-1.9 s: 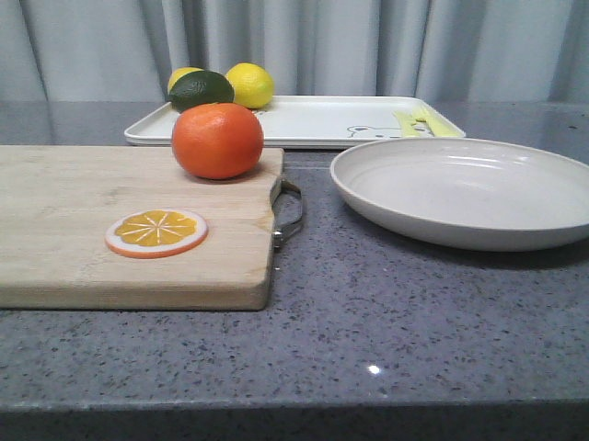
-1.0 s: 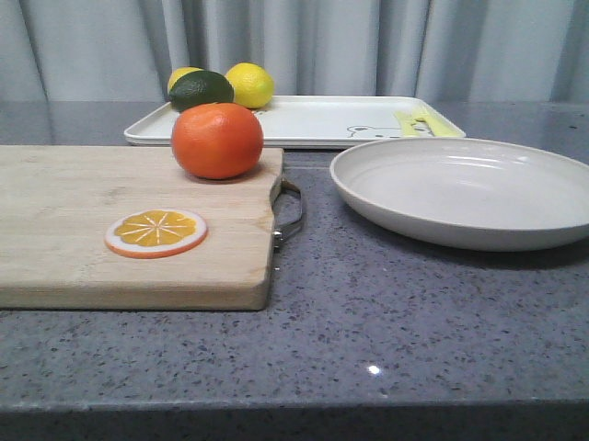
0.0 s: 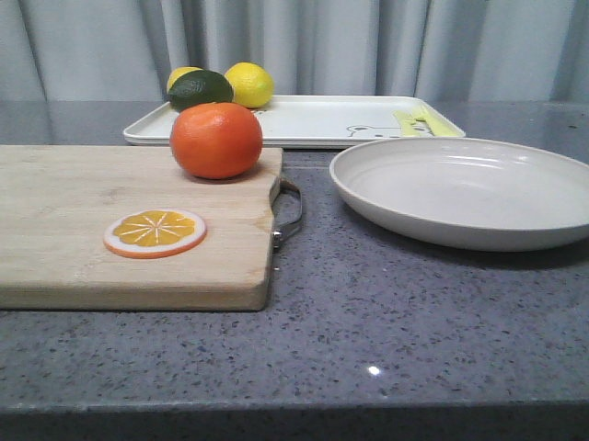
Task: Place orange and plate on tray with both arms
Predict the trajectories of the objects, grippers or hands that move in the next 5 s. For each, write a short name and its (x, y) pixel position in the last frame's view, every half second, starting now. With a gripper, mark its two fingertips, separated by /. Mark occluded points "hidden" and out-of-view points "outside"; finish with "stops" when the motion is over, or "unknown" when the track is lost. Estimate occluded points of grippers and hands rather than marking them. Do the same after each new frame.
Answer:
whole orange: (217, 141) (217, 141) (217, 141) (217, 141) (217, 141) (217, 141) (217, 141) (217, 141) (214, 140) (219, 121) (330, 64)
robot's left gripper: outside outside outside outside outside (146, 49)/(208, 32) (180, 105)/(240, 89) (187, 124)/(246, 108) (191, 139)/(248, 124) (196, 124)/(250, 108) (314, 64)/(376, 34)

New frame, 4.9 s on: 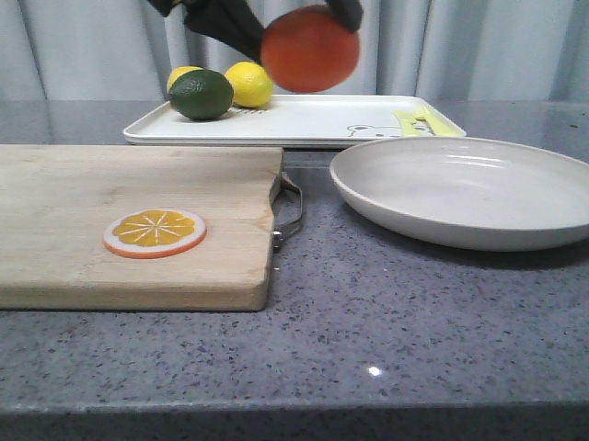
whole orange: (309, 50) (413, 120) (454, 163) (450, 174) (448, 175) (449, 175) (449, 175) (449, 175) (449, 175) (449, 175) (442, 173)
robot's left gripper: (283, 58)/(341, 28) (421, 133)/(493, 111) (418, 155)/(494, 138) (416, 136)/(500, 118) (415, 7)/outside outside outside outside outside stops
robot's right gripper: outside outside outside outside outside outside outside outside outside (573, 179)/outside (581, 177)/(587, 178)

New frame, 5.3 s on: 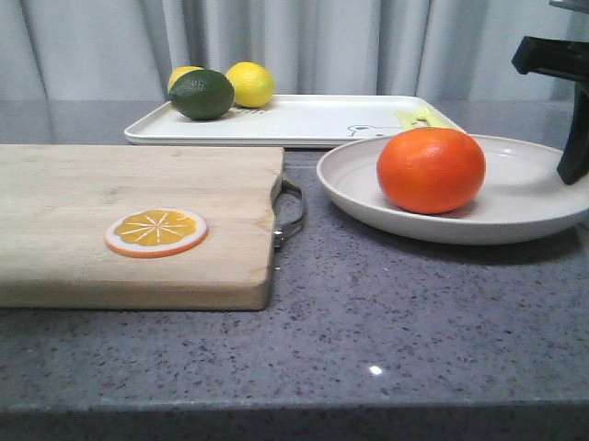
whole orange: (431, 171) (385, 142) (339, 113) (293, 85) (295, 96) (294, 102) (290, 105) stops
round white plate: (456, 188) (408, 157) (359, 125) (310, 94) (311, 107) (312, 113) stops
robot's right gripper: (571, 170)/(576, 171) (500, 88)/(504, 90) (429, 50)/(433, 51) (385, 94)/(388, 95) (386, 104)/(388, 105) (382, 104)/(393, 109) (428, 48)/(428, 48) outside outside outside outside

